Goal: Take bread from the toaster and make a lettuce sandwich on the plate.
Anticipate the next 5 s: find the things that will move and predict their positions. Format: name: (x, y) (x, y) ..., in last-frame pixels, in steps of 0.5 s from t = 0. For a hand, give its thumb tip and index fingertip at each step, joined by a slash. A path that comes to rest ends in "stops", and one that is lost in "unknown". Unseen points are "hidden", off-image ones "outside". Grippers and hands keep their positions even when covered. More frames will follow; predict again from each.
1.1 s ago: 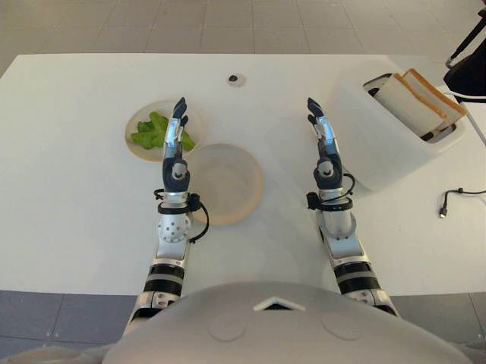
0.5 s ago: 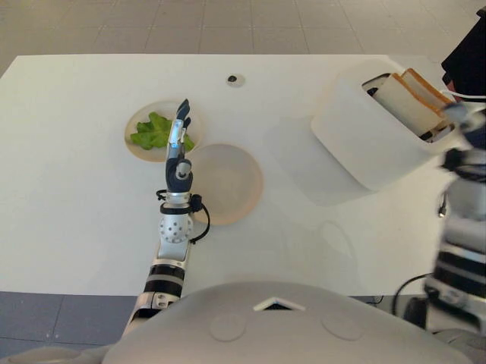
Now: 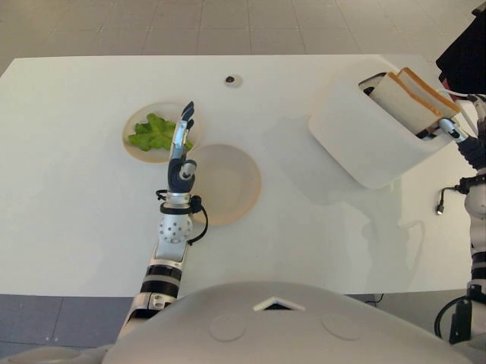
slice of white bread: (419, 104) (417, 102) (393, 58) (232, 170) (229, 183) (237, 187) stops
slice of white bread: (402, 108) (399, 109) (405, 108) (405, 108) (405, 108) (405, 108) (405, 108) (405, 108) (405, 108) (363, 125) (293, 153)
green lettuce leaf: (159, 133) (159, 133) (159, 133) (159, 133) (160, 133) (173, 140) (205, 159) (248, 175) (241, 197) stops
round taupe plate: (219, 184) (219, 184) (219, 184) (219, 185) (225, 189) (233, 193) stops
left robot hand: (191, 163)/(192, 102) (191, 165)/(192, 103) (158, 170)/(145, 103) (160, 161)/(118, 101) (178, 153)/(148, 115) (184, 151)/(165, 120) (203, 156)/(202, 120) (235, 186)/(241, 138) (230, 199)/(223, 152) (217, 196)/(205, 137) (200, 190)/(181, 118)
right robot hand: (440, 121)/(469, 96) (434, 123)/(443, 91) (420, 68)/(448, 49) (245, 161)/(251, 145) (239, 173)/(240, 152) (257, 174)/(252, 137) (274, 166)/(268, 115) (295, 156)/(290, 96) (393, 130)/(416, 82) (378, 132)/(404, 102) (309, 147)/(325, 127)

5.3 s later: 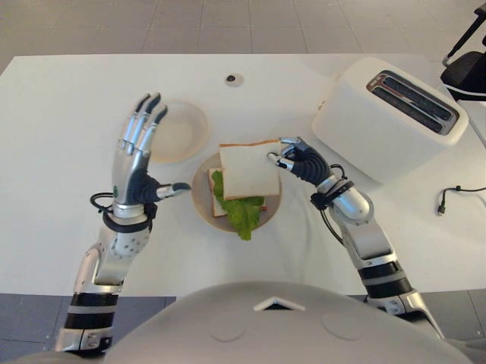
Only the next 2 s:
slice of white bread: (236, 190) (233, 197) (230, 204) (234, 198) (247, 171)
slice of white bread: (251, 170) (244, 178) (237, 186) (238, 181) (251, 157)
green lettuce leaf: (241, 199) (235, 210) (229, 221) (231, 215) (245, 183)
round taupe plate: (236, 191) (233, 198) (229, 204) (233, 196) (247, 167)
left robot hand: (191, 187)/(166, 107) (198, 192)/(183, 139) (205, 197)/(200, 172) (218, 207)/(219, 197) (238, 224)/(242, 210)
right robot hand: (268, 155)/(277, 141) (271, 175)/(275, 161) (274, 195)/(273, 182) (274, 209)/(269, 197) (269, 216)/(263, 202)

